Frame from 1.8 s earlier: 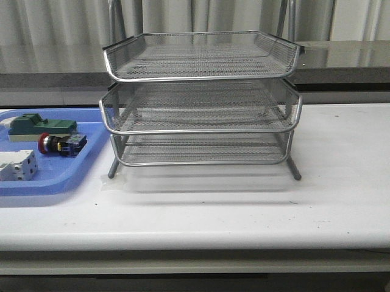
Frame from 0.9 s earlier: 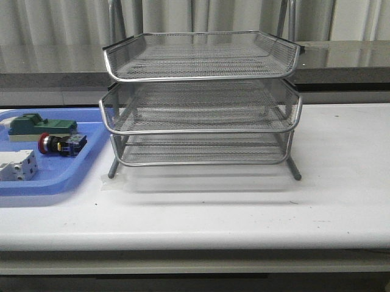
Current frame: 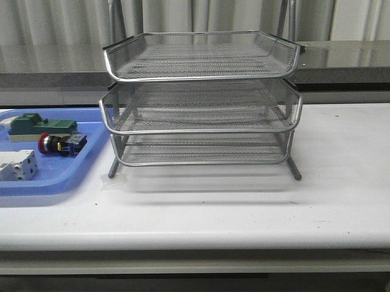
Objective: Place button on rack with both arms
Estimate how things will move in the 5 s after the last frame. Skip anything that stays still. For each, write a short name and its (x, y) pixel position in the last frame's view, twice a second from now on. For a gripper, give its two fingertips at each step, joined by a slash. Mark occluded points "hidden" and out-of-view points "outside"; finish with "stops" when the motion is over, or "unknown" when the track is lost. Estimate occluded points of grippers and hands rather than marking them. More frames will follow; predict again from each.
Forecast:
silver mesh rack tray: (200, 107) (200, 107) (200, 107) (200, 107) (200, 107) (200, 107) (199, 108) (199, 108) (202, 129) (201, 135) (200, 139)
robot's right gripper: outside outside outside (326, 106)/(365, 134) (289, 105)/(321, 130) (263, 113)/(292, 137) (260, 130)/(273, 142) (260, 134)/(272, 145) (288, 168)/(303, 181) (304, 180)/(314, 188) (291, 171)/(341, 203)

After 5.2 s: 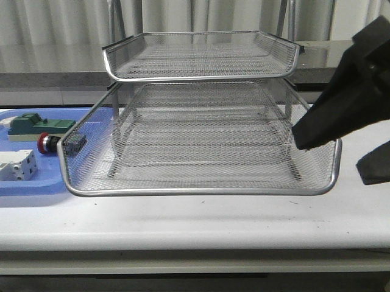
robot's left gripper: outside outside outside outside outside outside outside outside outside outside outside/(5, 66)
robot's right gripper: (299, 147)/(350, 180) outside outside outside stops

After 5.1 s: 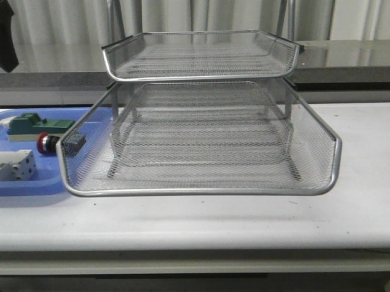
red-capped push button: (62, 145) (62, 145) (62, 145) (62, 145) (62, 145) (61, 145) (59, 145) (58, 116) (43, 56) (27, 27) (81, 40)
robot's left gripper: outside/(7, 67) outside/(12, 62) (11, 74)/(35, 85) (60, 105)/(70, 121) (62, 126)/(69, 144) (64, 144)/(70, 162) (65, 149)/(68, 158) (65, 120)/(68, 128) (52, 52)/(59, 58) (12, 19)/(20, 25) (92, 39)/(97, 46)

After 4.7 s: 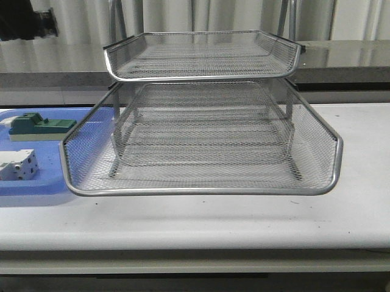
red-capped push button: (22, 26) (121, 50) (138, 78) (155, 106) (172, 134) stops
robot's left gripper: (27, 25)/(33, 32) (136, 48)/(141, 57) (192, 102)/(201, 112) (192, 113)/(204, 127) (190, 90)/(205, 105) outside outside outside outside stops

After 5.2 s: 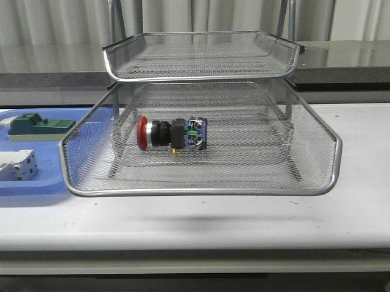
red-capped push button: (172, 134) (172, 134) (172, 134) (172, 134) (172, 134) (174, 126) (179, 108) (182, 94) stops
silver mesh rack tray: (200, 139) (200, 139) (200, 139) (200, 139) (200, 139) (200, 132) (201, 115) (201, 103) stops
robot's right gripper: outside outside outside (266, 195)/(266, 195) (219, 230)/(219, 230) (204, 214)/(204, 214) (206, 179)/(206, 179) (211, 135)/(212, 135) (216, 96)/(216, 96) (316, 9)/(316, 9) outside

